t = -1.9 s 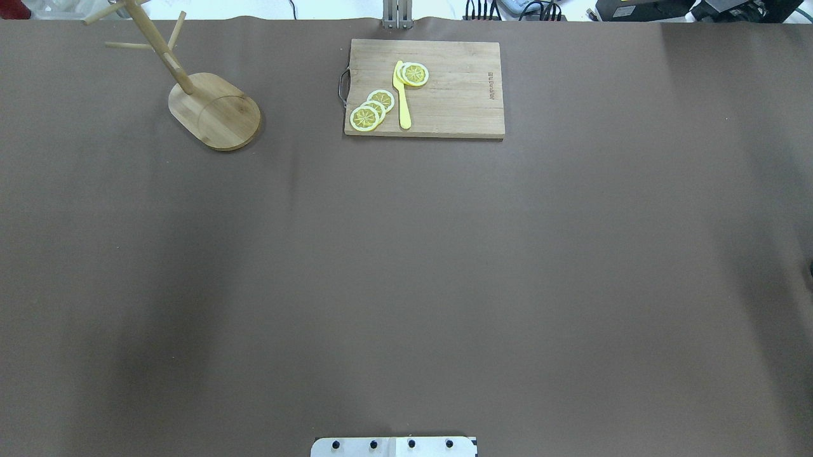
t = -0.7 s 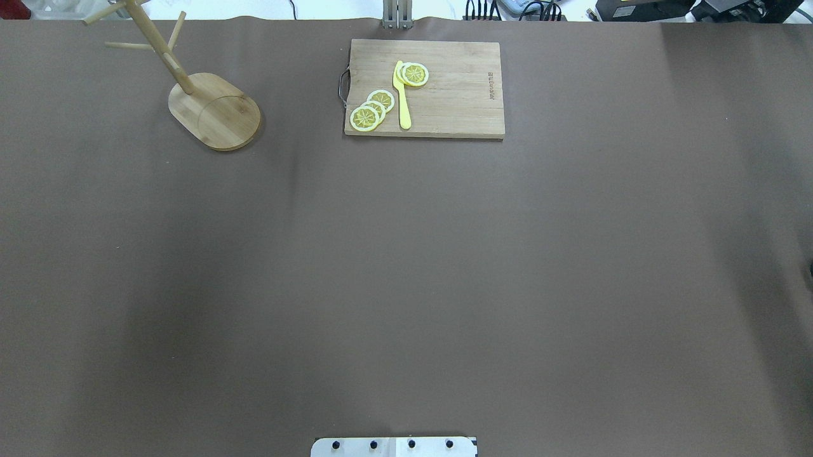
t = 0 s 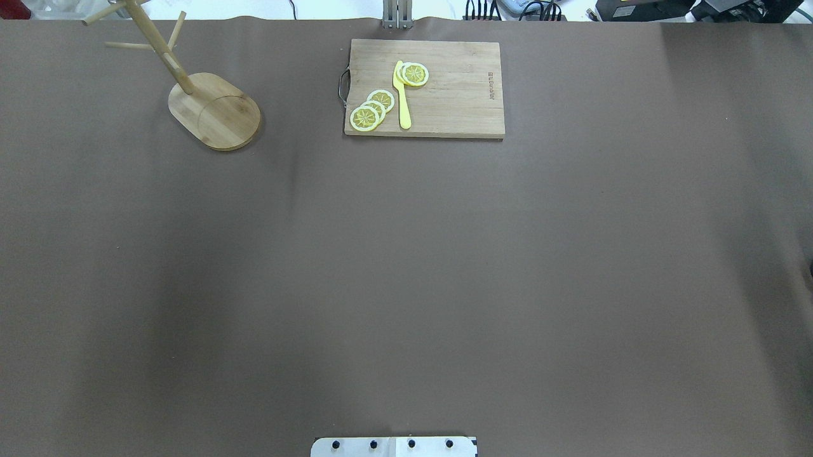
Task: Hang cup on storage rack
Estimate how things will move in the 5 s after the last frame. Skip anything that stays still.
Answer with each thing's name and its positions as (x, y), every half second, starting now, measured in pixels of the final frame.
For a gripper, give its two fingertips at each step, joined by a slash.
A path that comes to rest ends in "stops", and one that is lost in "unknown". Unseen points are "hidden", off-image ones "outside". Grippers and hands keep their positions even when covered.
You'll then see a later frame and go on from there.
dark blue mug: hidden hidden hidden hidden hidden (809, 261) (794, 225) (718, 189) (613, 158) (525, 161) (442, 176)
robot's right gripper: outside outside outside outside outside outside outside (769, 183)/(770, 184) (650, 160)/(651, 162) (531, 184)/(532, 186) (440, 187)/(440, 189)

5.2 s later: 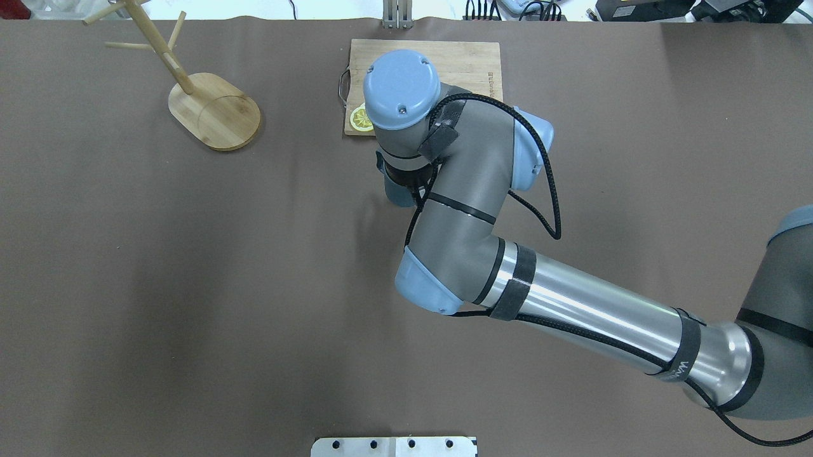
dark blue mug: (403, 183) (390, 192) (377, 201) (367, 208) stops
robot's left gripper: outside outside outside outside outside outside (26, 109)/(51, 145) (129, 127)/(152, 167) (215, 151)/(237, 192) (254, 148)/(276, 187) (286, 172)/(314, 201)
robot's right gripper: (416, 191)/(417, 193) (385, 213)/(385, 215) (377, 219)/(378, 222) (373, 205)/(381, 222) (380, 147)/(406, 189) (481, 124)/(522, 159) (604, 122)/(659, 138) (741, 141)/(798, 142) outside outside outside

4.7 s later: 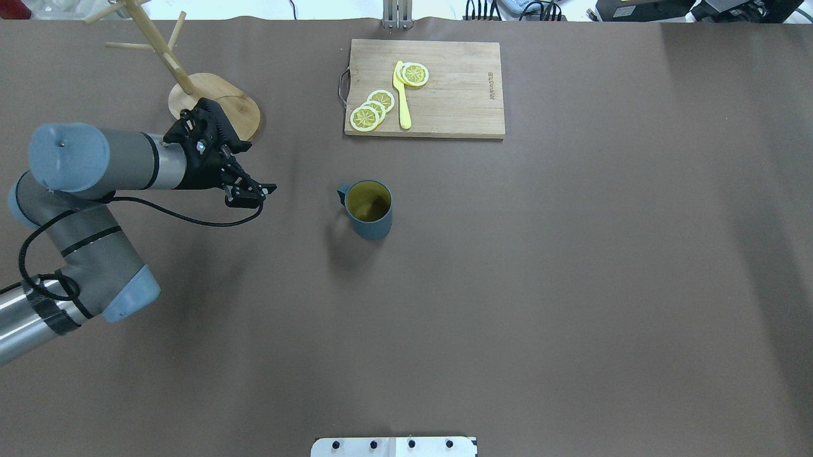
robot's left gripper: (266, 151)/(288, 188) (294, 180)/(323, 206) (304, 177)/(335, 206) (308, 186)/(338, 214) (321, 186)/(346, 211) (327, 187)/(347, 207) (329, 186)/(347, 204) (331, 186)/(348, 203) (337, 186)/(351, 200) (343, 187)/(353, 197) (347, 187)/(354, 194)

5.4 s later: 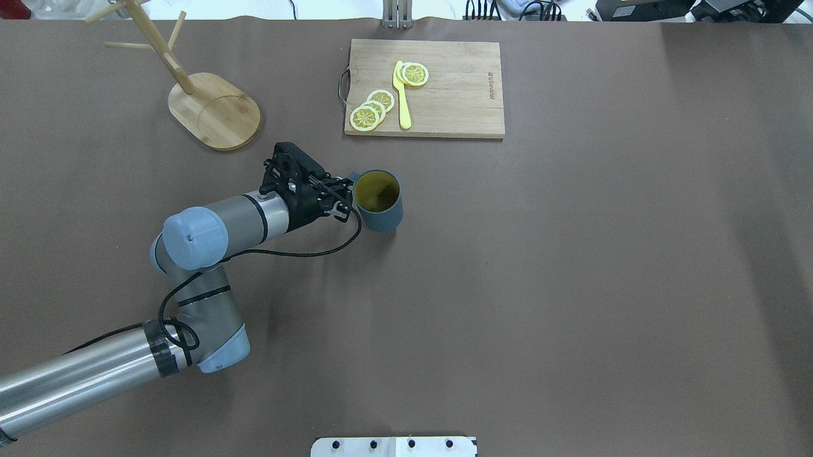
dark blue mug: (377, 199) (383, 170) (372, 126) (334, 69) (313, 44) hidden hidden hidden (183, 1) (172, 6) (172, 10)
robot's left gripper: (356, 182)/(357, 183) (367, 177)/(369, 177) (364, 152)/(364, 151) (333, 94)/(332, 92) (292, 43)/(290, 41) (253, 11)/(252, 9) (231, 3)/(230, 1) (220, 16)/(218, 14) (212, 26)/(211, 24) (203, 37)/(202, 35) (202, 44)/(201, 42)

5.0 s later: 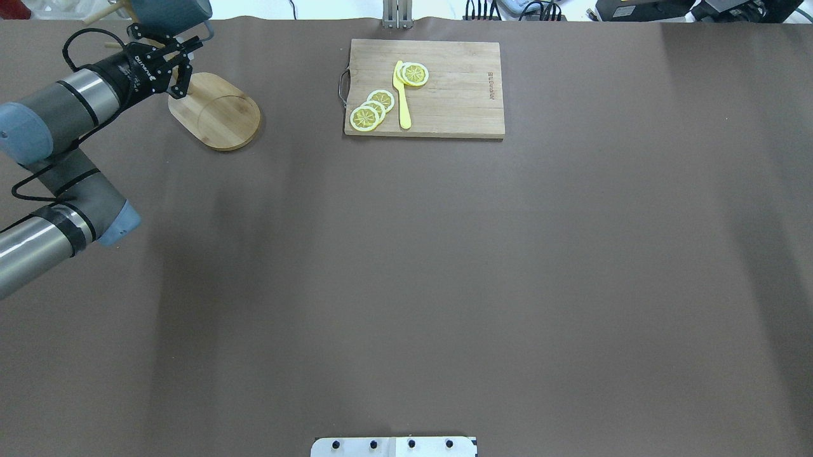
robot's left gripper: (202, 44)/(200, 41) (208, 54)/(198, 37) (212, 69)/(184, 22) (203, 68)/(171, 14) (197, 100)/(174, 45) (163, 150)/(167, 136) (129, 136)/(150, 155) (71, 91)/(102, 126) outside/(20, 97) outside outside

